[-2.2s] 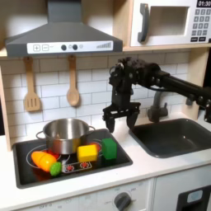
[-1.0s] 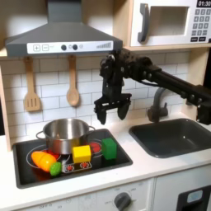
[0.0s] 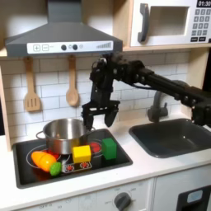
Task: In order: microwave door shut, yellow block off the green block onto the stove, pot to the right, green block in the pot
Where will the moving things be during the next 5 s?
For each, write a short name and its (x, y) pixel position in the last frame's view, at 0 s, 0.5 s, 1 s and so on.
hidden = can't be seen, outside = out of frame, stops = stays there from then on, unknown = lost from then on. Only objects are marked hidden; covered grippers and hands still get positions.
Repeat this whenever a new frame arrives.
gripper: (97, 125) (94, 125) (89, 126) (84, 127) (81, 128) (75, 124) (69, 126) (69, 128) (68, 133) (66, 140) (66, 142)

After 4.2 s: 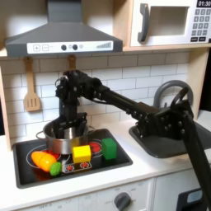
silver metal pot: (66, 136) (67, 136) (67, 136) (70, 135) (75, 134) (82, 133) (91, 131) (96, 130) (98, 130) (100, 129) (102, 129)
gripper: (67, 137) (66, 142) (66, 143) (72, 145) (77, 143) (84, 141) (93, 139) (98, 138) (100, 137) (103, 137) (103, 133)

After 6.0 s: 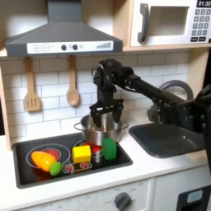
gripper: (105, 121) (109, 111) (115, 113) (115, 119) (118, 123) (116, 131) (118, 134) (116, 138) (114, 141) (109, 144) (108, 144)

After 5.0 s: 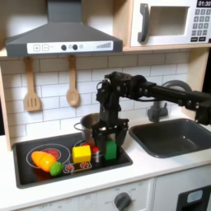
green block: (109, 149) (109, 149) (109, 149) (109, 149) (109, 149) (109, 149) (109, 149) (109, 148) (110, 147) (110, 145) (111, 138)
gripper: (108, 144) (108, 145) (109, 147) (109, 149) (109, 153) (110, 157) (109, 157) (109, 157) (110, 156) (111, 154) (112, 147)

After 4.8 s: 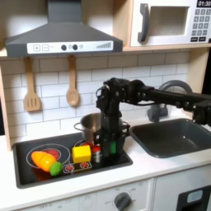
silver metal pot: (102, 129) (102, 129) (102, 129) (102, 129) (102, 129) (104, 127) (105, 125) stops
green block: (111, 143) (111, 130) (110, 122) (107, 122) (107, 121) (106, 119) (106, 116) (109, 112) (111, 108) (110, 113) (110, 119)
gripper: (111, 151) (111, 140) (110, 128) (106, 129) (105, 129) (104, 127) (104, 124) (106, 122) (109, 114) (107, 117) (107, 124)

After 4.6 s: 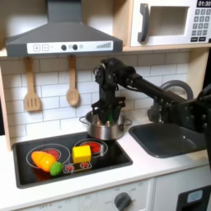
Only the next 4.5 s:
green block: (109, 114) (110, 120) (111, 124) (111, 126) (111, 126) stops
gripper: (106, 119) (107, 125) (109, 130) (108, 130) (110, 124) (109, 115) (114, 112) (119, 119) (128, 125) (137, 134)

